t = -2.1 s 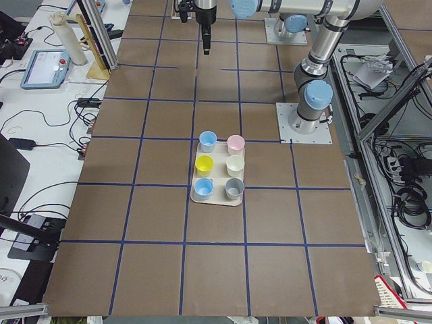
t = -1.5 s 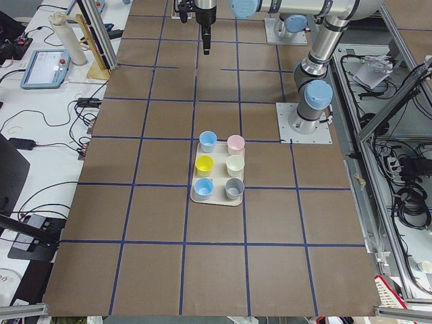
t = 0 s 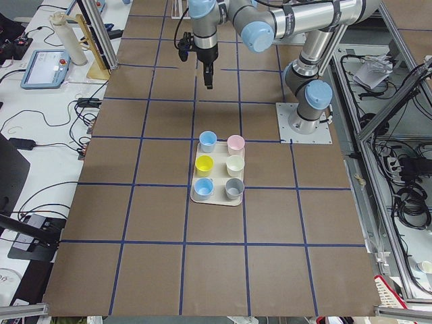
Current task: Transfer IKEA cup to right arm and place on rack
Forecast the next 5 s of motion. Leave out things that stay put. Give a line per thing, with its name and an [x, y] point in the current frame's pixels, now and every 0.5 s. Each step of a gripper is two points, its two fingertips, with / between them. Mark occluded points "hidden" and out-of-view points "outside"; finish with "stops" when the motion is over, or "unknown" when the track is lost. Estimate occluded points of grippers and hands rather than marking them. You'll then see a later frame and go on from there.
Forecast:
light blue plastic cup: [204, 188] [204, 188] [204, 188] [204, 188] [204, 188] [204, 188] [204, 188] [205, 158] [207, 124] [208, 89] [212, 56]
robot's left gripper: [210, 86]/[211, 69] [211, 132]/[214, 113] [204, 174]/[210, 155] [204, 202]/[209, 182] [204, 206]/[206, 185] [203, 204]/[205, 188] [204, 199]/[205, 192] [206, 191]/[206, 191] [200, 172]/[200, 171] [204, 104]/[204, 103] [219, 57]/[219, 57]

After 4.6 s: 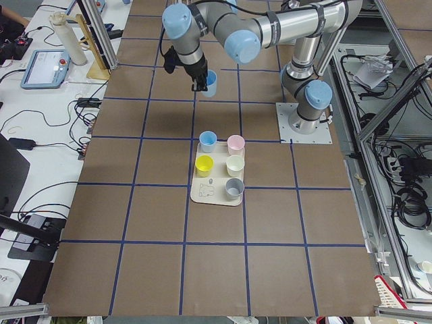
light blue plastic cup: [209, 83] [213, 50] [216, 17] hidden hidden hidden hidden hidden hidden hidden hidden
robot's left gripper: [206, 91]/[206, 90] [221, 53]/[221, 52] [221, 26]/[220, 25] [219, 9]/[219, 9] outside outside outside stops

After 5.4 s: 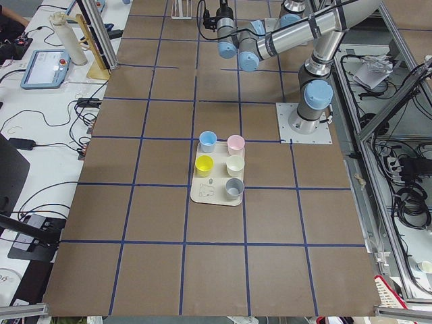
robot's left gripper: outside outside outside outside outside outside [210, 16]/[205, 1] [207, 38]/[202, 20] [206, 59]/[200, 41] [207, 80]/[202, 62] [209, 85]/[205, 70]

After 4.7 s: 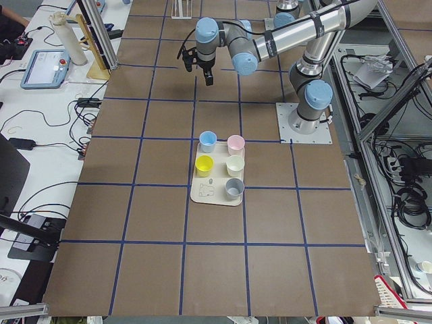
robot's left gripper: [208, 84]/[204, 68] [208, 79]/[205, 65] [206, 57]/[205, 44] [204, 53]/[203, 40] [203, 52]/[202, 38] stops

